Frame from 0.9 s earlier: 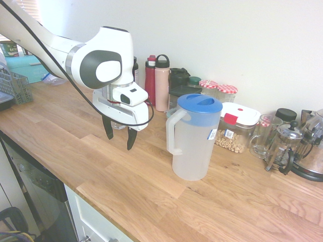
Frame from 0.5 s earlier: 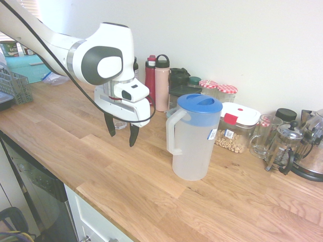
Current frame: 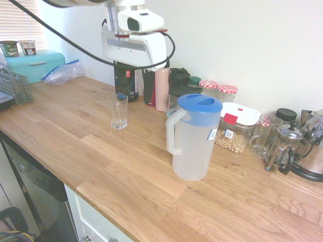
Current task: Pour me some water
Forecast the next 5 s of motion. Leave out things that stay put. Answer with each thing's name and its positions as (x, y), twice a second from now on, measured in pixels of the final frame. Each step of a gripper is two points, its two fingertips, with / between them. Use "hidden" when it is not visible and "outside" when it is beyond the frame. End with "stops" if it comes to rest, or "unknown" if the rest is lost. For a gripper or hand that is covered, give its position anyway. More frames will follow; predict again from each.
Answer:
translucent pitcher with blue lid: (193, 137) (193, 137) (193, 137) (193, 137) (193, 137) (191, 129) (188, 121) (166, 109) (137, 98) (129, 98) (132, 105)
gripper: (146, 100)/(127, 92) (175, 104)/(154, 93) (190, 128)/(170, 115) (187, 138)/(166, 124) (182, 135)/(169, 127) (176, 132)/(172, 130) (176, 122)/(174, 120) (151, 99)/(147, 99) (126, 87)/(122, 87) (127, 86)/(124, 87) (128, 86)/(125, 87)

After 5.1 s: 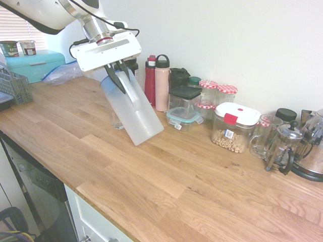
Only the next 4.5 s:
translucent pitcher with blue lid: (132, 106) (131, 106) (138, 103) (142, 105) (156, 108) (170, 112) (184, 117) (194, 128) (193, 133) (191, 136)
gripper: (127, 87)/(124, 88) (124, 84)/(121, 86) (131, 82)/(129, 83) (133, 83)/(131, 84) (135, 66)/(132, 67) (166, 92)/(162, 93) (177, 109)/(173, 109) (183, 124)/(179, 123) (180, 130)/(177, 129) (181, 133)/(178, 131)

